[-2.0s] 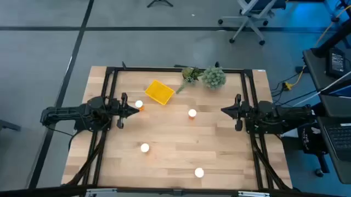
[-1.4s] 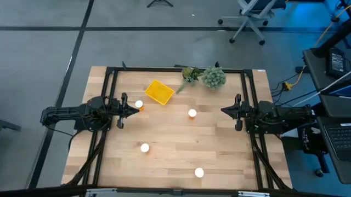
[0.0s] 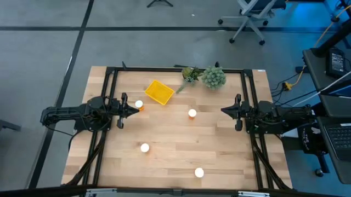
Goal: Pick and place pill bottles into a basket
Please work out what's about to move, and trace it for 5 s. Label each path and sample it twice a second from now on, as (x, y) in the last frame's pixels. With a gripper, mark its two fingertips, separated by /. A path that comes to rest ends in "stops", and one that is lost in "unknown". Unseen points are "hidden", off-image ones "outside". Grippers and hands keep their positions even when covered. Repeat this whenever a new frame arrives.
robot's left gripper: (140, 111)/(140, 111) (140, 111)/(140, 111) (140, 111)/(140, 111) (140, 111)/(140, 111) (140, 106)/(140, 106) (139, 104)/(139, 104) (138, 100)/(138, 100) (138, 95)/(138, 95) (136, 98)/(136, 98) (136, 106)/(136, 106) (133, 112)/(133, 112)
robot's right gripper: (221, 110)/(221, 109) (221, 110)/(221, 109) (221, 110)/(221, 109) (221, 110)/(221, 109) (221, 110)/(221, 109) (223, 108)/(223, 107) (223, 106)/(223, 106) (224, 96)/(224, 96) stops

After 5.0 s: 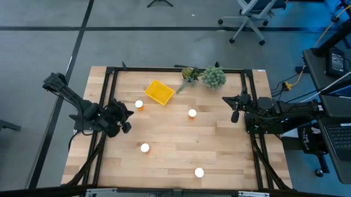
robot's left gripper: (133, 112)/(133, 112) (132, 113)/(134, 116) (130, 111)/(135, 119) (134, 110)/(139, 118) (134, 109)/(140, 116) (134, 106)/(141, 112) (136, 106)/(143, 111) (136, 102)/(144, 107) (138, 101)/(145, 105) (139, 101)/(144, 104) (142, 103)/(147, 107)

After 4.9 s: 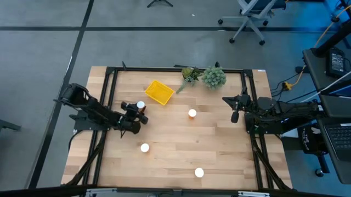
orange pill bottle with white cap: (141, 106) (144, 109) (145, 108) (148, 101) (153, 89) (155, 82) (155, 82) (158, 84) stops
robot's left gripper: (141, 103)/(146, 106) (147, 106)/(150, 112) (148, 104)/(150, 111) (150, 97)/(153, 104) (156, 85)/(160, 91) (156, 78)/(159, 84) (158, 79)/(161, 84) (159, 84)/(162, 89) stops

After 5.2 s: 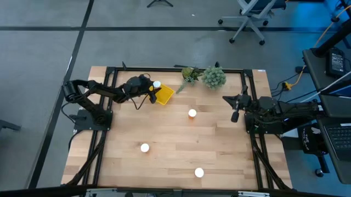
robot's left gripper: (158, 83)/(161, 88) (158, 84)/(161, 89) (159, 85)/(162, 90) (158, 84)/(162, 89) (157, 83)/(161, 89) (157, 82)/(161, 88) (157, 81)/(162, 87) (158, 79)/(161, 87) (155, 93)/(155, 101) (151, 110)/(151, 110) (150, 115)/(150, 115)
robot's right gripper: (222, 97)/(223, 97) (223, 97)/(223, 97) (223, 97)/(223, 96) (223, 97)/(223, 96) (223, 97)/(223, 96) (223, 97)/(223, 96) (223, 97)/(223, 97) (223, 97)/(223, 96) (223, 97)/(223, 97) (222, 99)/(222, 99) (212, 109)/(212, 109)

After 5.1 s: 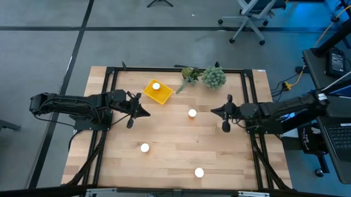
robot's right gripper: (211, 111)/(211, 111) (208, 120)/(208, 120) (207, 123)/(207, 122) (200, 124)/(202, 119) (197, 125)/(202, 117) (197, 123)/(202, 115) (192, 123)/(197, 115) (189, 122)/(194, 114) (187, 119)/(192, 112) stops

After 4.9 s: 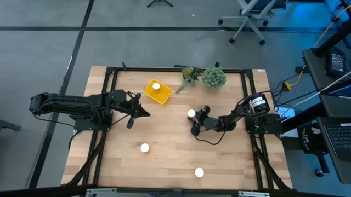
orange pill bottle with white cap: (191, 115) (190, 114) (189, 114) (180, 111) (178, 111) (174, 111) stops
robot's left gripper: (150, 115)/(150, 115) (150, 115)/(150, 115) (152, 111)/(152, 114) (153, 103)/(152, 113) (156, 102)/(155, 112) (164, 105)/(163, 115) (175, 105)/(174, 115) (177, 105)/(176, 116) stops
robot's right gripper: (187, 118)/(190, 113) (185, 118)/(188, 113) (184, 118)/(186, 111) (176, 115)/(178, 108) (174, 116)/(175, 109) (170, 116)/(171, 108) stops

